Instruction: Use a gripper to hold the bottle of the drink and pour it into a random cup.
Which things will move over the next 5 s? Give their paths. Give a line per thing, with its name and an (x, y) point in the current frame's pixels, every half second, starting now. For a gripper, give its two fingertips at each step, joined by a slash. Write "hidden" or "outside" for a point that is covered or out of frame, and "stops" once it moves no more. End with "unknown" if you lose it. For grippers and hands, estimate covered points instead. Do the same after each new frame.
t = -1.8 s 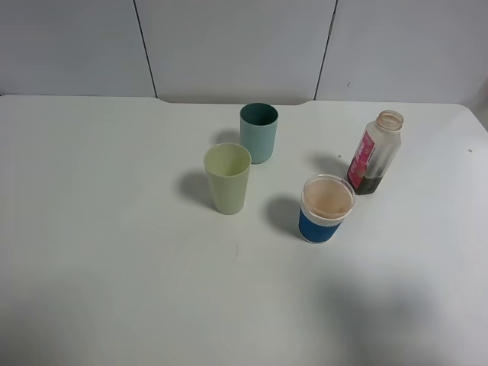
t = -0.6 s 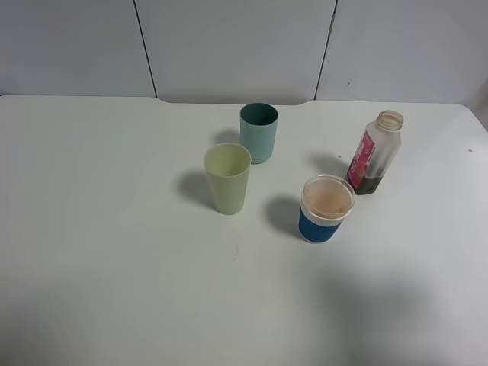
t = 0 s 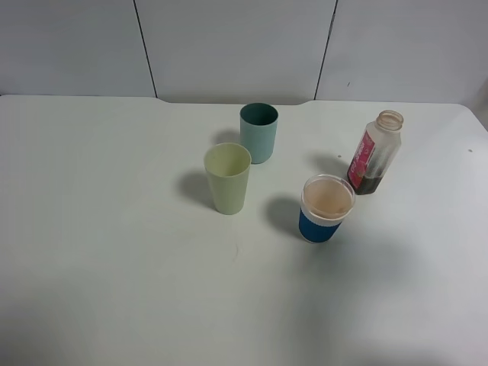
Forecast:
clear drink bottle with pink label: (375, 153) (375, 153) (375, 153) (375, 153) (375, 153) (375, 153) (373, 153) (371, 154) (379, 147) (398, 129) (408, 120)
black robot gripper: outside outside (429, 174)/(414, 168) (396, 189)/(384, 178) (370, 193)/(359, 179) (351, 184)/(366, 169) (349, 181)/(372, 167) (350, 180)/(374, 167) (357, 171)/(379, 159) (371, 149)/(392, 140) (377, 144)/(402, 135)

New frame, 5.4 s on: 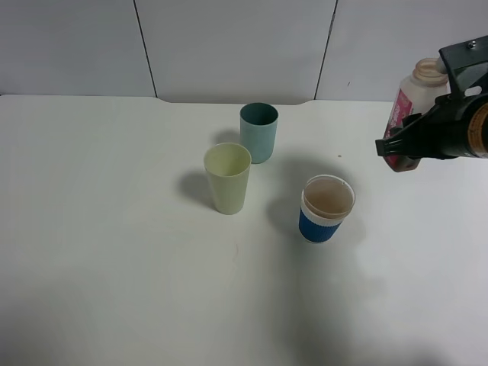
clear drink bottle with pink label: (416, 116) (411, 115) (404, 118) (398, 120) (394, 122) (390, 123) (389, 123) (386, 123) stops
black robot gripper: (377, 148)/(409, 135) (370, 164)/(419, 128) (367, 180)/(425, 116) (373, 186)/(420, 103) (385, 188)/(414, 96) (396, 189)/(407, 89) (405, 188)/(398, 85) (411, 186)/(392, 84) (416, 185)/(388, 84) (418, 183)/(385, 84) (420, 182)/(382, 84)

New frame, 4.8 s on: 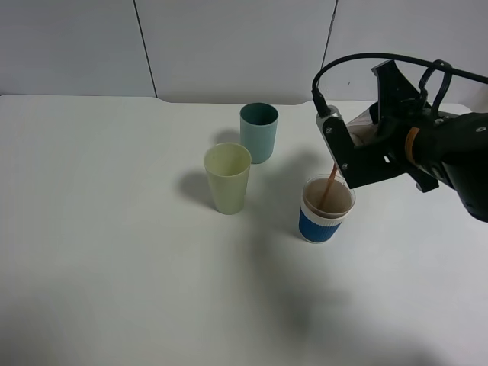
black robot gripper: (419, 183)/(383, 84) (422, 181)/(380, 84) (425, 178)/(380, 84) (429, 175)/(377, 84) (432, 173)/(377, 84) (431, 169)/(367, 85) (429, 167)/(363, 84) (427, 166)/(359, 84) (425, 164)/(355, 84) (427, 163)/(355, 83) (422, 168)/(359, 80)

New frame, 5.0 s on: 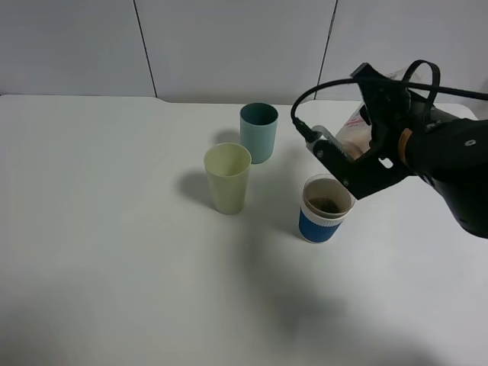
clear drink bottle with pink label: (375, 119) (386, 116) (436, 109) (437, 104) (412, 89) (370, 128) (360, 150) (360, 151) stops
black robot gripper: (422, 168)/(359, 80) (370, 183)/(421, 85) (390, 150)/(442, 113) (393, 133)/(431, 124) (383, 123)/(399, 109) (350, 152)/(369, 142) (343, 174)/(360, 161) (347, 173)/(354, 160) (351, 172)/(347, 159) (364, 162)/(351, 147) (413, 115)/(396, 91)

